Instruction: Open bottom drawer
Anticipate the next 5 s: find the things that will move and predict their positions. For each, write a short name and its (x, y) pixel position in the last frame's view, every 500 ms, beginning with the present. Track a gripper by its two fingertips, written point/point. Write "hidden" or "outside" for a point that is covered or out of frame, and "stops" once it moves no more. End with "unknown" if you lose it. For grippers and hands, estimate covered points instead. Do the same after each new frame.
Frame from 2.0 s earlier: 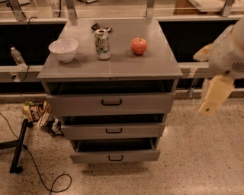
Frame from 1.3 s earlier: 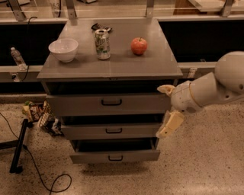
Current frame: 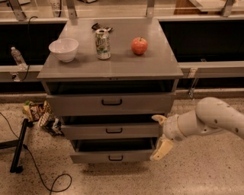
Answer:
gray drawer with black handle: (115, 150) (115, 150) (115, 150) (115, 150) (115, 150) (115, 150) (115, 150) (115, 150) (115, 150) (115, 154) (115, 156)
robot gripper with yellow fingers: (152, 117)/(152, 160) (150, 130)/(150, 170) (149, 134)/(148, 172) (150, 135)/(148, 171) (147, 137)/(146, 171) (143, 139)/(143, 170) (138, 141)/(140, 170) (139, 144)/(141, 170) (139, 149)/(138, 166) (139, 156)/(139, 165) (139, 160)/(140, 166)

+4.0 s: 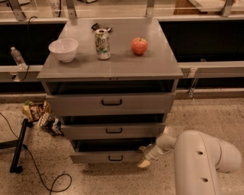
gray drawer with black handle: (115, 150) (115, 154) (115, 156) (115, 157) stops
robot gripper with yellow fingers: (139, 149)/(138, 166) (139, 156)/(139, 165) (139, 160)/(140, 166) (140, 161)/(140, 168) (140, 161)/(140, 174) (141, 158)/(141, 183) (145, 158)/(144, 189) (147, 161)/(145, 193) stops

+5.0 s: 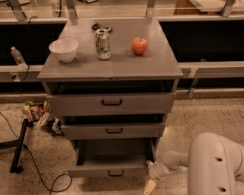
gray drawer with black handle: (115, 158) (115, 158) (115, 159) (115, 159) (115, 160) (115, 160) (115, 160) (115, 160) (115, 161) (115, 162) (115, 163)
robot gripper with yellow fingers: (147, 161)/(145, 193) (146, 163)/(143, 188) (146, 163)/(142, 185) (146, 164)/(142, 185) (146, 165)/(142, 185) (146, 165)/(143, 180) (146, 165)/(143, 178) (145, 165)/(143, 178) (145, 167)/(143, 178) (144, 170)/(143, 179) (143, 173)/(143, 179)

